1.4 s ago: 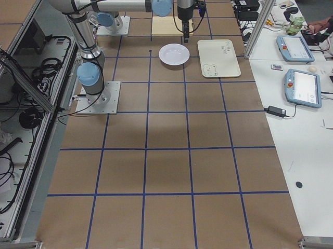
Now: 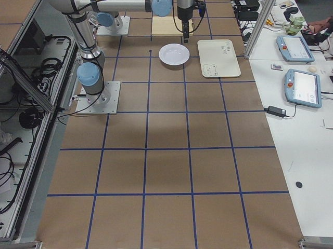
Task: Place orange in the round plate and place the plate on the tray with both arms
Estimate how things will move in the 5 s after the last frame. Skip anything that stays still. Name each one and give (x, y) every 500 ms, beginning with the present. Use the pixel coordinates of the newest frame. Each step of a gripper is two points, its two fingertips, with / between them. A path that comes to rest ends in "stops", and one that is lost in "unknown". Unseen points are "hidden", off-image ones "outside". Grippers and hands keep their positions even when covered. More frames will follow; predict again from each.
robot's left gripper: outside outside outside outside outside outside/(186, 4) (188, 6)/(185, 12) (188, 10)/(184, 15) (188, 12)/(184, 16) (189, 10)/(186, 14) (185, 10)/(184, 13)

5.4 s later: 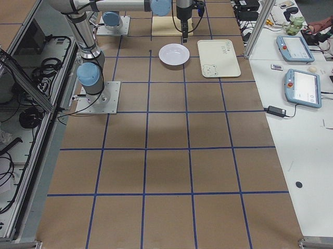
orange: hidden hidden (179, 33) (177, 41) (174, 52) (174, 55) (174, 55) (174, 56) hidden hidden hidden
robot's left gripper: (181, 13)/(181, 16) (179, 19)/(180, 22) (178, 28)/(181, 32) (175, 42)/(180, 46) (172, 50)/(177, 54) (175, 45)/(181, 50) (182, 21)/(186, 26) outside/(177, 2) outside outside outside
robot's right gripper: (184, 32)/(185, 42) (184, 32)/(185, 42) (184, 32)/(185, 42) (184, 32)/(185, 43) (184, 33)/(185, 43) (184, 33)/(185, 43) (189, 39)/(189, 50) (187, 49)/(187, 61) (180, 58)/(179, 70) (177, 59)/(177, 71) (176, 59)/(175, 70)

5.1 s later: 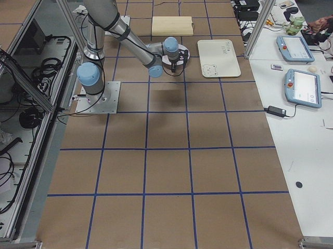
round white plate: (174, 54) (175, 54) (176, 54) (176, 54) (176, 54) (177, 54) (179, 52) (184, 49) (195, 50) (207, 52) (216, 54)
robot's right gripper: (176, 58)/(174, 70) (176, 61)/(174, 71) (175, 63)/(174, 70) (174, 63)/(174, 68) (174, 63)/(174, 66) (175, 62)/(175, 63) (177, 62)/(177, 63) (182, 57)/(182, 58) (194, 54)/(194, 55) (213, 57)/(213, 58) (215, 61)/(215, 61)

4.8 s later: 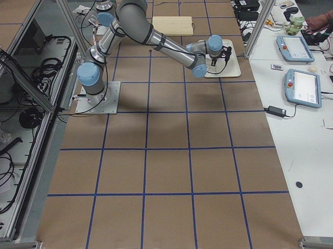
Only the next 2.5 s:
robot's right gripper: (215, 59)/(215, 60) (215, 62)/(215, 63) (220, 55)/(218, 65) (221, 50)/(219, 63) (202, 35)/(202, 46) (189, 27)/(191, 38)

